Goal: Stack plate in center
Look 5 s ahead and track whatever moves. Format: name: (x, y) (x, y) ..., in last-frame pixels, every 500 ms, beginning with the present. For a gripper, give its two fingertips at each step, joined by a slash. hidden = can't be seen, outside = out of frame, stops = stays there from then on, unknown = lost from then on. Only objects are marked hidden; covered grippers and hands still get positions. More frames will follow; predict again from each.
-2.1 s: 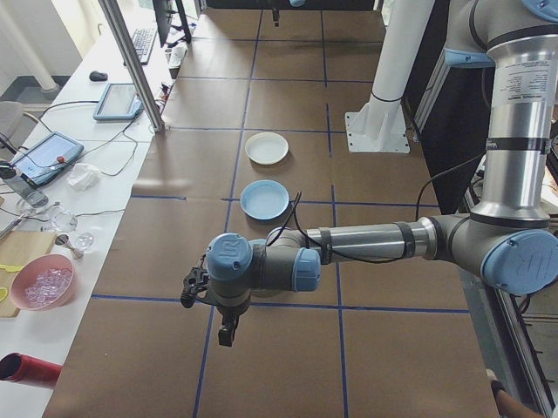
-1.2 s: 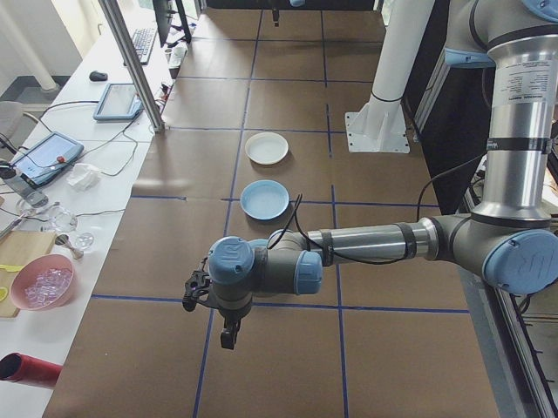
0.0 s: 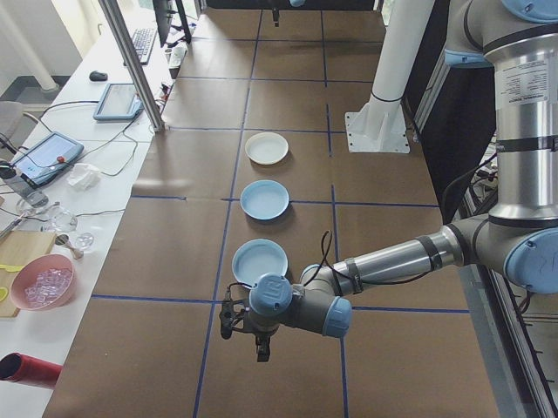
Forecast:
light blue plate: (260, 263) (260, 263) (260, 263) (260, 262) (262, 257) (265, 242) (270, 219) (269, 206) (266, 196) (263, 190) (264, 196)
left gripper: (262, 361)/(263, 354) (262, 342)/(262, 333) (261, 323)/(261, 312) (260, 307)/(261, 295) (259, 300)/(260, 288) (261, 282)/(261, 271) (263, 256)/(264, 248) (263, 239)/(264, 232) (261, 227)/(262, 220) (260, 218)/(261, 211) (260, 224)/(261, 214)

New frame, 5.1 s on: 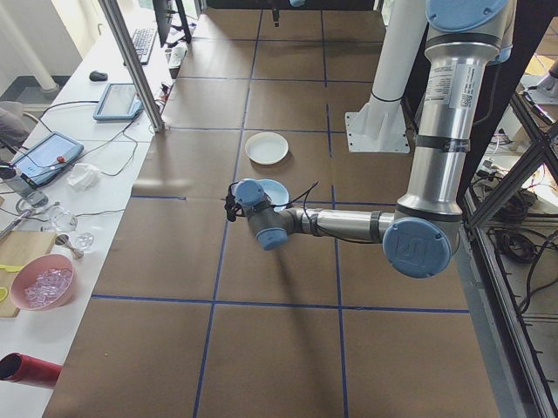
left gripper: (260, 225)/(261, 215) (260, 212)/(261, 202) (261, 199)/(262, 189) (265, 180)/(265, 171) (269, 165)/(269, 156) (270, 165)/(269, 157) (271, 166)/(270, 158) (272, 166)/(271, 159) (272, 164)/(271, 158) (271, 161)/(270, 156) (267, 171)/(267, 165)

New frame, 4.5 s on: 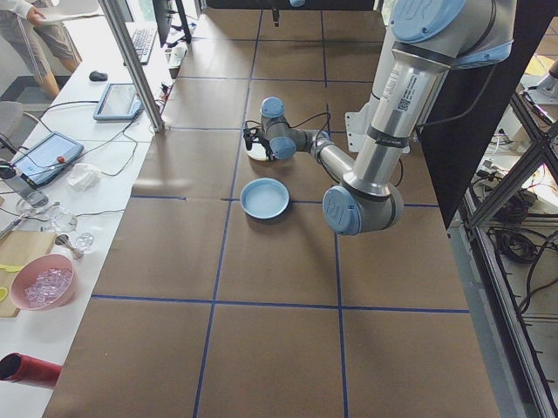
white plate: (266, 145) (262, 154) (259, 163) (261, 175) (263, 187) (264, 195) stops
left gripper: (271, 161)/(270, 156) (267, 172)/(267, 166) (263, 184)/(263, 177) (265, 197)/(265, 190) (266, 210)/(266, 203) (267, 219)/(267, 212) (266, 220)/(266, 213) (265, 221)/(265, 213) (265, 222)/(265, 213) (263, 224)/(263, 215) (260, 229)/(260, 220)

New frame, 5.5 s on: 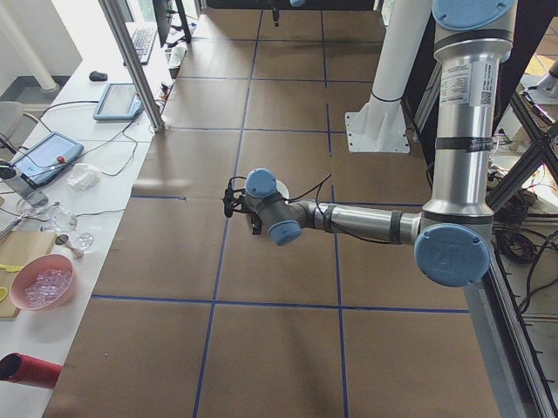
left gripper: (256, 234)/(257, 224) (240, 261)/(241, 252) (230, 293)/(231, 284) (231, 325)/(233, 317) (235, 331)/(237, 323) (240, 337)/(241, 329) (240, 339)/(241, 331) (239, 339)/(241, 331) (238, 339)/(240, 331) (235, 338)/(237, 330) (227, 327)/(229, 319)

